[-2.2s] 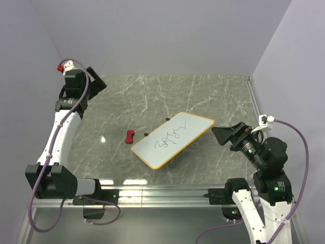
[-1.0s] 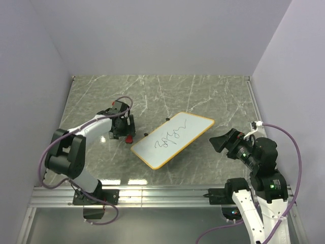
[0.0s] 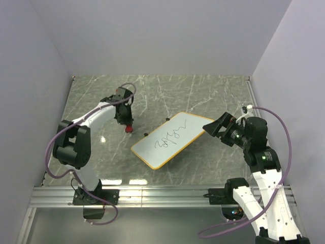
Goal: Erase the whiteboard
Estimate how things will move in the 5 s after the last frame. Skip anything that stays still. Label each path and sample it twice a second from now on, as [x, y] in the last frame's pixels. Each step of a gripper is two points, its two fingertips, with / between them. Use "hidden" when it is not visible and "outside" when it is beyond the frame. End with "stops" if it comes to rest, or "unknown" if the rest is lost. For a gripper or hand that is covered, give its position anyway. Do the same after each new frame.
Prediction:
red eraser: [129, 126] [144, 109] [164, 115] [182, 122] [176, 120] [173, 120] [174, 129] [169, 131] [172, 134] [176, 142] [168, 138]
robot's left gripper: [129, 124]/[130, 124] [145, 106]/[146, 106] [170, 117]/[171, 117] [185, 120]/[186, 121] [177, 120]/[178, 120] [172, 117]/[173, 117] [180, 128]/[181, 128] [170, 128]/[171, 128] [170, 128]/[171, 128] [180, 143]/[180, 143] [165, 133]/[165, 133]
robot's right gripper: [204, 126]/[215, 133] [193, 125]/[204, 132] [192, 124]/[195, 126] [190, 120]/[190, 121] [188, 123]/[189, 123] [189, 123]/[189, 123] [186, 122]/[186, 122] stops

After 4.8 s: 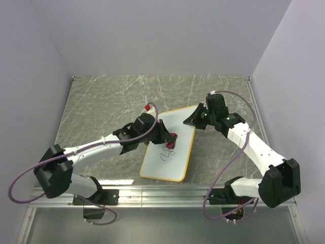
red eraser: [172, 141] [163, 136] [172, 158] [164, 149] [161, 141] [167, 159] [151, 156] [157, 149] [164, 147] [153, 144] [159, 143]
yellow-framed whiteboard: [170, 143] [169, 145] [168, 143] [170, 142] [170, 141] [170, 140] [173, 137] [173, 136] stops
robot's left gripper: [173, 139]/[173, 138] [164, 134]/[165, 134] [175, 155]/[176, 155] [165, 149]/[165, 149] [161, 137]/[162, 137] [168, 160]/[169, 160] [151, 154]/[152, 154] [161, 145]/[161, 145] [163, 141]/[164, 141] [153, 142]/[154, 142] [167, 135]/[167, 134]
robot's right gripper: [185, 123]/[185, 123] [187, 124]/[187, 124] [184, 123]/[184, 123] [184, 121]/[184, 121] [185, 121]/[185, 121] [185, 119]/[185, 119] [186, 116]/[186, 116] [189, 116]/[189, 116] stops

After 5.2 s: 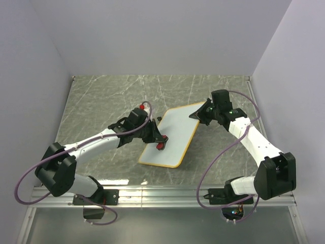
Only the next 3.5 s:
red eraser: [162, 142] [153, 136] [132, 135] [109, 138] [108, 137] [111, 138] stops
robot's left gripper: [163, 140]/[164, 140] [153, 139]/[154, 138] [129, 107]/[129, 107] [107, 136]/[109, 135] [98, 138]/[107, 133] [95, 133]/[110, 125] [94, 104]/[110, 94] [91, 88]/[107, 76]
robot's right gripper: [191, 116]/[191, 116] [191, 116]/[191, 116] [190, 114]/[190, 114] [186, 105]/[193, 112] [192, 100]/[201, 108] [202, 100]/[212, 107] [205, 105]/[215, 112] [209, 122]/[219, 129]

